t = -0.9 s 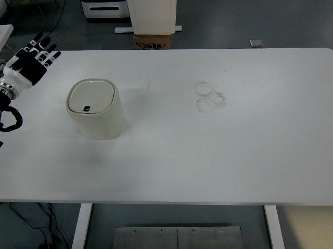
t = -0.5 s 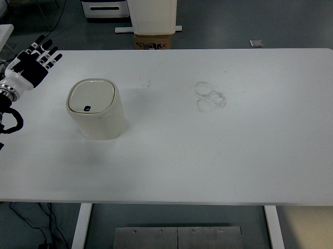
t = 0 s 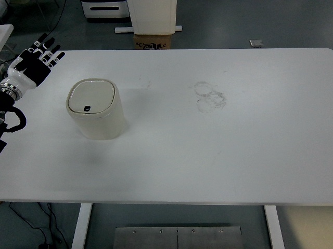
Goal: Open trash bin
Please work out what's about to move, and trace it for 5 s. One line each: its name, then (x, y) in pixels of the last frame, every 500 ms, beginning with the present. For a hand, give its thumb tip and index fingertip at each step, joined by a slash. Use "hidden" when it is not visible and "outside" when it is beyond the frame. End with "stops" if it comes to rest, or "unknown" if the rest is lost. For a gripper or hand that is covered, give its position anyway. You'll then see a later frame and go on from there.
left robot hand: (54, 38)/(46, 34) (51, 34)/(43, 29) (59, 34)/(51, 29) (62, 30)/(54, 20) (63, 36)/(55, 7) (67, 54)/(69, 15) (57, 69)/(70, 26) (61, 81)/(81, 36) (74, 92)/(98, 47) (72, 112)/(97, 71) (71, 124)/(96, 84)

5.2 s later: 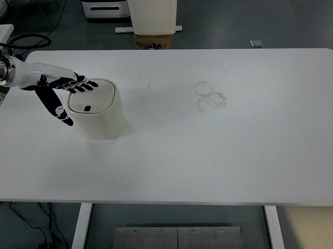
cream trash bin lid: (92, 96) (92, 96) (92, 96) (92, 96) (92, 90) (90, 79) (89, 70) stops
left robot hand: (72, 125)/(98, 86) (73, 135)/(100, 97) (73, 135)/(99, 97) (73, 135)/(100, 97) (76, 126)/(102, 87) (75, 84)/(94, 47) (73, 38)/(83, 4) outside outside (14, 29)/(5, 26) (27, 49)/(18, 45)

